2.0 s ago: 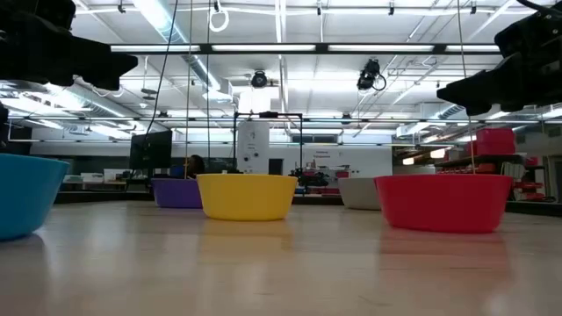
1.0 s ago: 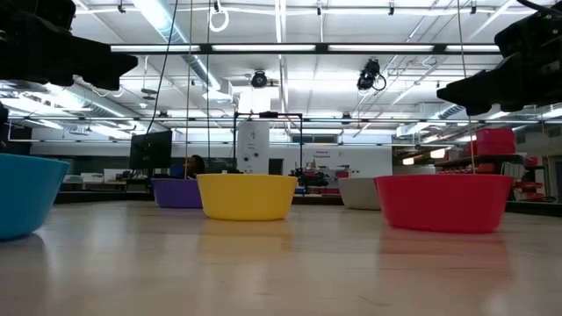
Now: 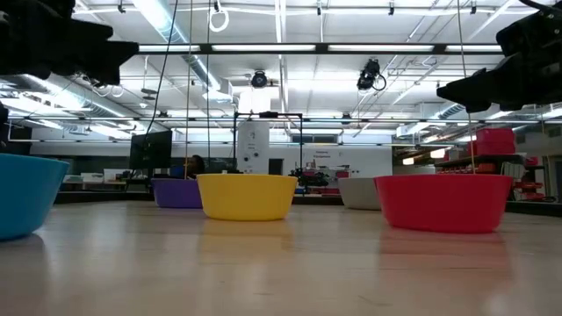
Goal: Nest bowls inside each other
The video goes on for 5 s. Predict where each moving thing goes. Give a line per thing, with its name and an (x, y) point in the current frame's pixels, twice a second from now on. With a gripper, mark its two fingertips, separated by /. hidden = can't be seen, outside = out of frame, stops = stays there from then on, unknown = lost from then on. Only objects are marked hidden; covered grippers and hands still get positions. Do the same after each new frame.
red bowl: (443, 203) (443, 203) (443, 203) (443, 203) (406, 191) (384, 183) hidden hidden hidden hidden hidden
robot's left gripper: (139, 48)/(115, 33) (149, 35)/(137, 18) (153, 64)/(146, 49) (152, 77)/(144, 63) (151, 86)/(143, 74) (151, 87)/(144, 74) (151, 88)/(144, 76) (151, 88)/(145, 76) (151, 91)/(145, 79) stops
robot's right gripper: (445, 92)/(436, 96) (450, 106)/(441, 116) (448, 136)/(437, 152) (428, 181)/(420, 192) (417, 203)/(416, 203) (354, 144)/(354, 144) (378, 145)/(378, 145) (385, 185)/(385, 185) (374, 182)/(382, 181) (326, 142)/(332, 149) (283, 147)/(291, 161)

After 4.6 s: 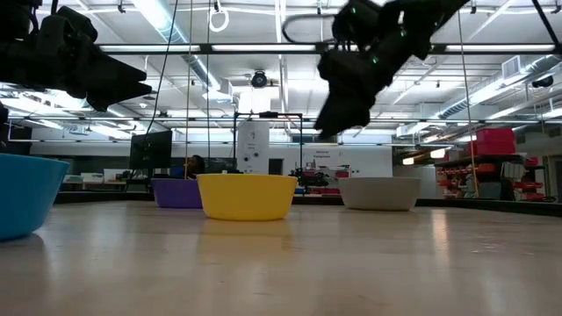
yellow bowl: (247, 197) (247, 197) (247, 197) (249, 196) (259, 185) (300, 152) (360, 154) (372, 176) hidden hidden hidden
robot's right gripper: (316, 130)/(321, 140) (277, 153)/(285, 167) (276, 164)/(284, 175) (271, 185)/(279, 193) (272, 185)/(272, 186) (319, 127)/(319, 127) (371, 142)/(371, 142) (381, 170)/(381, 170) (381, 181)/(385, 180) (335, 151)/(346, 155) (254, 135)/(264, 148)

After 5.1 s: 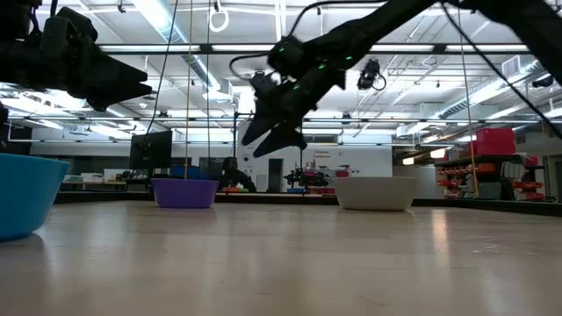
purple bowl: (184, 193) (184, 193) (181, 193) (173, 193) (148, 183) (140, 191) (139, 192) (138, 192) (146, 188) (193, 175) (310, 150)
robot's left gripper: (151, 93)/(147, 82) (151, 90)/(148, 79) (152, 89)/(148, 77) (152, 88)/(148, 76) (152, 88)/(147, 76) (147, 118)/(150, 108) (132, 160)/(140, 160) (135, 184)/(143, 189) (161, 181)/(161, 181) (202, 166)/(202, 166) (322, 145)/(322, 145)
robot's right gripper: (244, 143)/(255, 155) (213, 154)/(226, 167) (203, 173)/(217, 185) (196, 167)/(208, 178) (195, 191)/(207, 202) (200, 183)/(212, 193) (205, 134)/(215, 148) (231, 85)/(240, 98) (227, 57)/(235, 68) outside (438, 69)/(429, 81)

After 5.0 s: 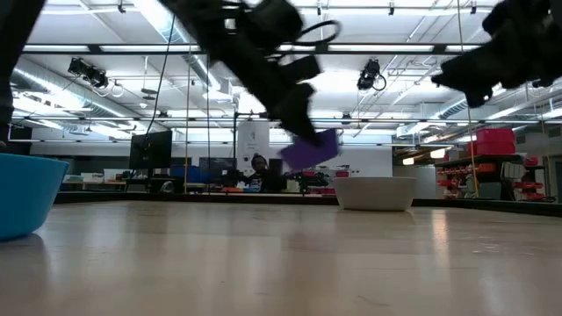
purple bowl: (310, 150) (363, 159) (368, 178) hidden hidden hidden hidden hidden hidden hidden hidden
blue bowl: (19, 196) (19, 196) (19, 196) (19, 196) (19, 196) (17, 189) (11, 171) (4, 186) (203, 118) (322, 94) (365, 146)
robot's left gripper: (322, 145)/(322, 145) (373, 153)/(373, 153) (377, 174)/(377, 174) (373, 169)/(380, 170) (313, 134)/(316, 133) (143, 111)/(125, 85) (33, 187)/outside (14, 191)/outside (218, 127)/(218, 127) (313, 106)/(313, 106) (357, 138)/(357, 138)
robot's right gripper: (438, 69)/(429, 81) (457, 117)/(449, 124) (458, 116)/(450, 123) (458, 116)/(450, 124) (461, 116)/(452, 125) (461, 110)/(452, 121) (457, 106)/(449, 119) (457, 106)/(449, 119) (457, 107)/(449, 119) (457, 108)/(449, 118) (459, 111)/(451, 122)

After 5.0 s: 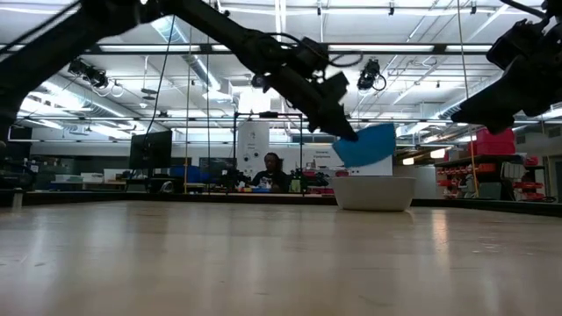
blue bowl: (365, 146) (359, 157) (360, 159) (361, 164) (363, 175) (363, 183) stops
large grey bowl: (374, 193) (374, 193) (374, 193) (368, 193) (360, 193) stops
robot's left gripper: (357, 138)/(357, 138) (351, 152)/(351, 152) (354, 151)/(354, 151) (352, 160)/(352, 160) (347, 157)/(352, 156) (345, 139)/(352, 133) outside (235, 40)/(204, 20) (195, 61)/(171, 45) (194, 92)/(184, 81) (171, 98)/(157, 84)
robot's right gripper: (459, 111)/(451, 122) (460, 115)/(452, 125) (460, 114)/(451, 124) (457, 112)/(449, 122) (454, 108)/(446, 120) (455, 108)/(446, 120) (471, 101)/(456, 116) (473, 93)/(457, 112) (470, 86)/(455, 105) (469, 81)/(454, 101) (471, 88)/(455, 107)

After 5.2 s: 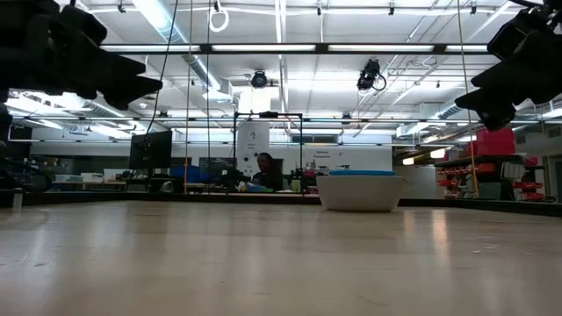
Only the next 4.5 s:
robot's left gripper: (163, 88)/(148, 73) (157, 83)/(145, 67) (157, 87)/(145, 72) (157, 89)/(146, 73) (157, 89)/(146, 73) (155, 89)/(141, 72) (156, 81)/(142, 69) (156, 77)/(142, 71) stops
robot's right gripper: (471, 88)/(456, 107) (462, 93)/(450, 110) (462, 70)/(448, 84) (537, 23)/(494, 45) (447, 78)/(437, 87) (451, 88)/(437, 98) stops

